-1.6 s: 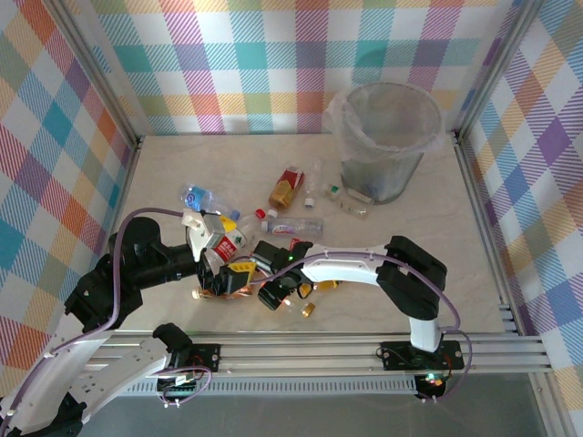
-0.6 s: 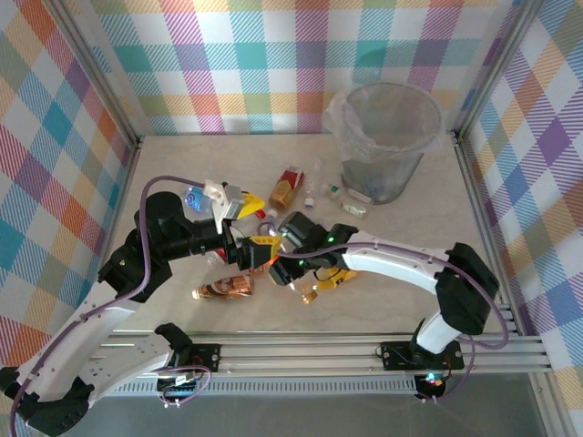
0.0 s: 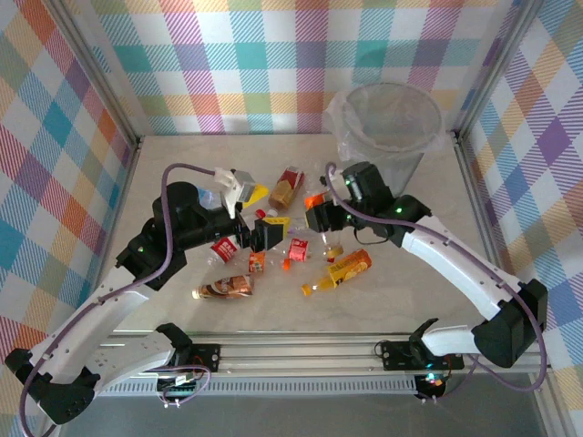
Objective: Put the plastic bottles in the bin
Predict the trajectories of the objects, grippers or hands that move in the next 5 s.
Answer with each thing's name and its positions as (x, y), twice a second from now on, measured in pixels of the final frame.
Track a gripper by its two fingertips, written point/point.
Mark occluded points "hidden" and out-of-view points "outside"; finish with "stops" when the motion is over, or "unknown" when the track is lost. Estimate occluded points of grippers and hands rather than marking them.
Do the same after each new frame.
clear bottle with orange label and gold cap: (322, 219) (343, 175) (364, 130) (379, 109) (386, 121) (394, 133) (395, 140) (397, 147) (397, 147) hidden (397, 147)
robot's left gripper: (269, 192)/(289, 220) (272, 199)/(293, 225) (274, 203)/(295, 227) (274, 205)/(295, 229) (275, 205)/(296, 230) (275, 208)/(296, 232) (274, 209)/(295, 233) (273, 208)/(294, 233) (270, 207)/(291, 232) (265, 206)/(286, 234) (264, 205)/(285, 235)
robot's right gripper: (308, 216)/(324, 210) (339, 146)/(357, 140) (358, 103)/(379, 98) (375, 93)/(394, 87) (383, 116)/(401, 109) (389, 134)/(406, 129) (383, 138)/(406, 132) (379, 131)/(403, 128) (367, 124)/(395, 121) (331, 176)/(356, 167) (333, 212)/(356, 202)

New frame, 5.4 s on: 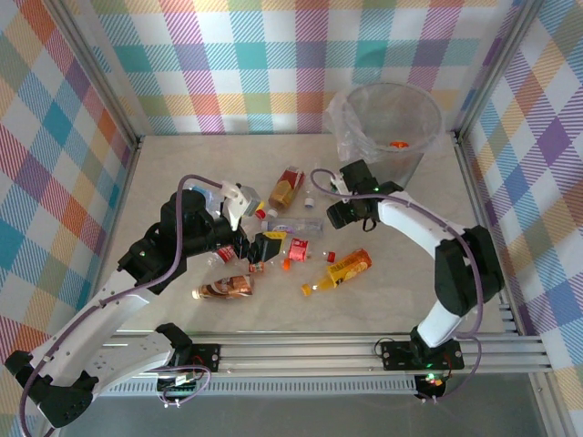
clear bottle with green label: (346, 200) (346, 200) (346, 199) (346, 198) (345, 196) (344, 194) (344, 191) (342, 181) (344, 131) (364, 91) (395, 98)
robot's right gripper: (336, 216)/(358, 204) (343, 211)/(367, 196) (342, 209)/(366, 195) (339, 213)/(360, 200) (337, 209)/(356, 199) (338, 209)/(354, 201) (343, 212)/(357, 204) (334, 199)/(351, 191) (331, 160)/(350, 153) (349, 113)/(370, 108) (375, 118)/(394, 116)

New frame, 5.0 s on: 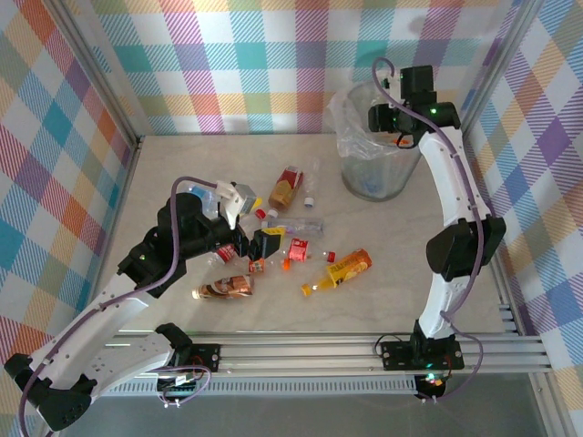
clear bottle with green label: (395, 98) (391, 114) hidden hidden hidden hidden hidden hidden hidden hidden hidden
robot's left gripper: (262, 202)/(284, 230) (264, 203)/(286, 230) (265, 203)/(287, 230) (265, 206)/(287, 234) (253, 208)/(275, 239) (213, 224)/(241, 251) (196, 211)/(230, 226) (158, 245)/(196, 250) (168, 258)/(204, 269) (174, 255)/(209, 268) (185, 247)/(216, 264)
robot's right gripper: (375, 118)/(395, 116) (375, 135)/(394, 134) (374, 133)/(398, 133) (373, 125)/(397, 126) (343, 148)/(368, 141) (284, 226)/(301, 208) (245, 267)/(258, 247) (233, 289)/(244, 268) (231, 295)/(238, 273) (234, 303)/(239, 281) (234, 302)/(238, 285)

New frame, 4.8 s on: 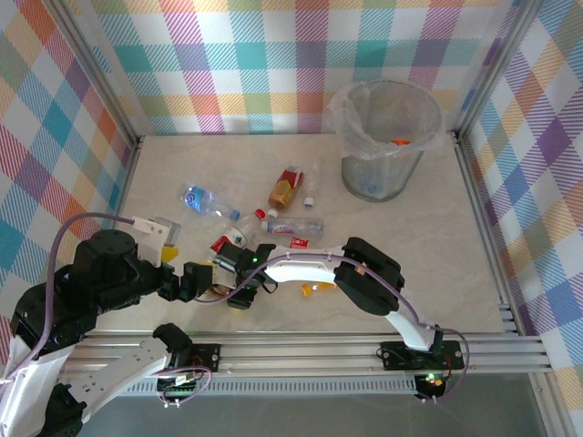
brown coffee bottle: (223, 290) (221, 280) (239, 237) (285, 191) (329, 151) (365, 111) (380, 101) (381, 112) (382, 123) (379, 129) (376, 133)
robot's left gripper: (180, 251)/(214, 265) (182, 236)/(213, 256) (208, 206)/(238, 232) (262, 184)/(287, 211) (281, 190)/(303, 214) (288, 195)/(308, 218) (287, 197)/(307, 220) (274, 190)/(298, 212) (266, 183)/(292, 203) (269, 186)/(295, 206) (270, 189)/(295, 210)
robot's right gripper: (236, 301)/(239, 284) (229, 294)/(235, 279) (244, 259)/(253, 249) (285, 213)/(299, 206) (327, 172)/(345, 167) (364, 124)/(385, 123) (378, 117)/(397, 116) (379, 129)/(396, 130) (377, 134)/(396, 135) (375, 127)/(399, 129) (374, 121)/(399, 122)

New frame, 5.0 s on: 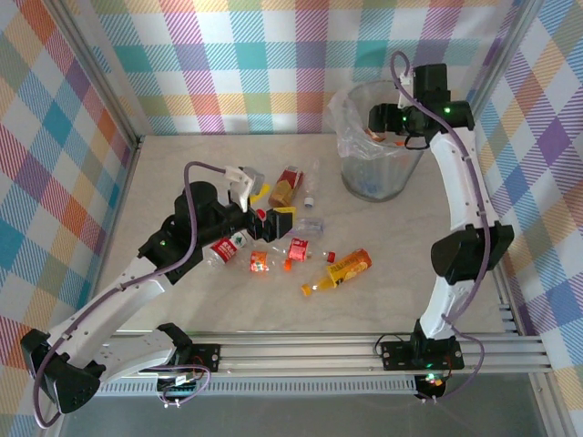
clear bottle with white cap: (312, 184) (312, 184) (312, 184) (312, 184) (312, 184) (312, 184) (312, 184) (311, 183) (312, 182) (312, 171) (309, 157)
robot's left gripper: (270, 189)/(295, 210) (273, 192)/(296, 217) (269, 191)/(293, 216) (268, 190)/(293, 215) (267, 190)/(292, 214) (267, 190)/(292, 214) (268, 191)/(293, 215) (268, 191)/(293, 215) (268, 192)/(293, 216) (267, 189)/(292, 212) (259, 183)/(287, 203)
robot's right gripper: (374, 121)/(399, 122) (340, 158)/(365, 154) (324, 183)/(349, 186) (307, 186)/(330, 188) (300, 175)/(322, 178) (305, 183)/(326, 186) (306, 182)/(326, 185) (305, 183)/(326, 185) (308, 185)/(324, 186) (310, 173)/(326, 173) (300, 163)/(318, 161)

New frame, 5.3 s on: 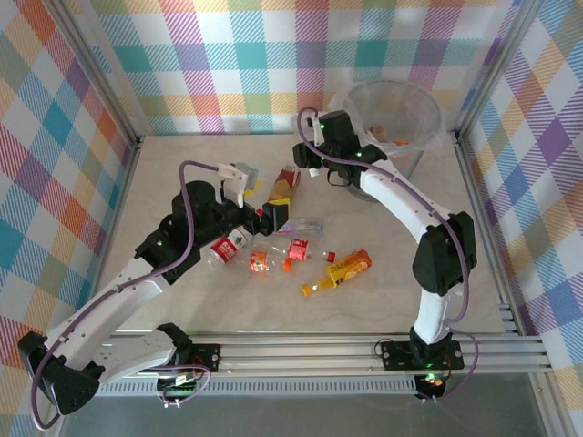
clear bottle with white cap: (306, 146) (329, 119) (377, 106) (385, 112) (386, 126) hidden hidden hidden hidden hidden hidden
robot's left gripper: (260, 184)/(289, 202) (261, 182)/(290, 196) (262, 183)/(292, 196) (268, 187)/(295, 204) (270, 188)/(297, 206) (271, 190)/(297, 209) (272, 192)/(298, 210) (273, 192)/(298, 214) (276, 196)/(299, 219) (276, 198)/(299, 222) (268, 193)/(294, 215)
robot's right gripper: (298, 152)/(316, 149) (322, 123)/(341, 120) (373, 105)/(392, 107) (376, 116)/(395, 119) (375, 123)/(397, 127) (372, 116)/(403, 121) (356, 125)/(392, 124) (320, 186)/(349, 180) (300, 221)/(324, 209) (296, 225)/(319, 210) (293, 227)/(314, 210)

